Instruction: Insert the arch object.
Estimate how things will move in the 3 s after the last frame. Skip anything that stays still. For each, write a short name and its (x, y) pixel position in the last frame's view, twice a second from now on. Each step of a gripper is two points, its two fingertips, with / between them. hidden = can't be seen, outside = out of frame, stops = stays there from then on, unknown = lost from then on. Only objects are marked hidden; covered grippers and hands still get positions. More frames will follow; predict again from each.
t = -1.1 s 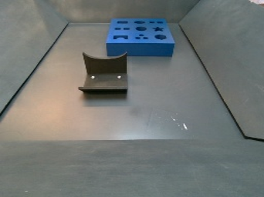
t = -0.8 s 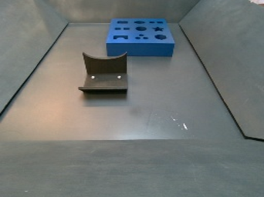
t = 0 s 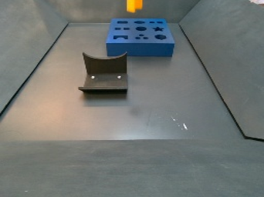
orange arch block: (134, 4) (131, 10) (132, 14) (127, 15) (121, 20) (121, 26) (121, 30)
robot gripper: outside outside (132, 7)/(132, 5) (127, 9)/(127, 7) (121, 15)/(121, 12) (120, 21)/(121, 19) (121, 25)/(121, 23)

